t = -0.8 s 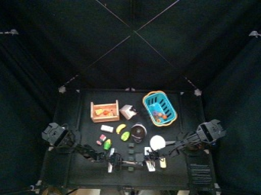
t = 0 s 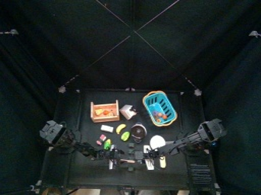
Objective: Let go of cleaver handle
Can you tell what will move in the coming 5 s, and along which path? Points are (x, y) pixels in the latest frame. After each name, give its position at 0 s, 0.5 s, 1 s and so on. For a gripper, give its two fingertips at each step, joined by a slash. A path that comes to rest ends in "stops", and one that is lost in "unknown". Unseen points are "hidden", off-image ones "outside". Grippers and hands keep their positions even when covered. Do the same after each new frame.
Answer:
toy cleaver with wooden handle: (132, 161) (132, 162) (132, 153) (137, 134) (138, 128) (137, 129) (134, 140) stops
robot's left gripper: (127, 152)/(126, 161) (123, 138)/(124, 147) (114, 126)/(116, 135) (105, 121)/(107, 129) (107, 122)/(108, 130) (112, 128)/(112, 137) (117, 130)/(117, 140) (123, 133)/(122, 143) (124, 135)/(123, 141) stops
robot's right gripper: (140, 165)/(140, 162) (141, 163)/(140, 160) (141, 155)/(141, 153) (143, 137)/(144, 135) (145, 134)/(146, 132) (144, 136)/(145, 134) (141, 143)/(142, 141) (141, 144)/(142, 142) (141, 145)/(142, 142) (141, 148)/(143, 139) (147, 146)/(147, 137)

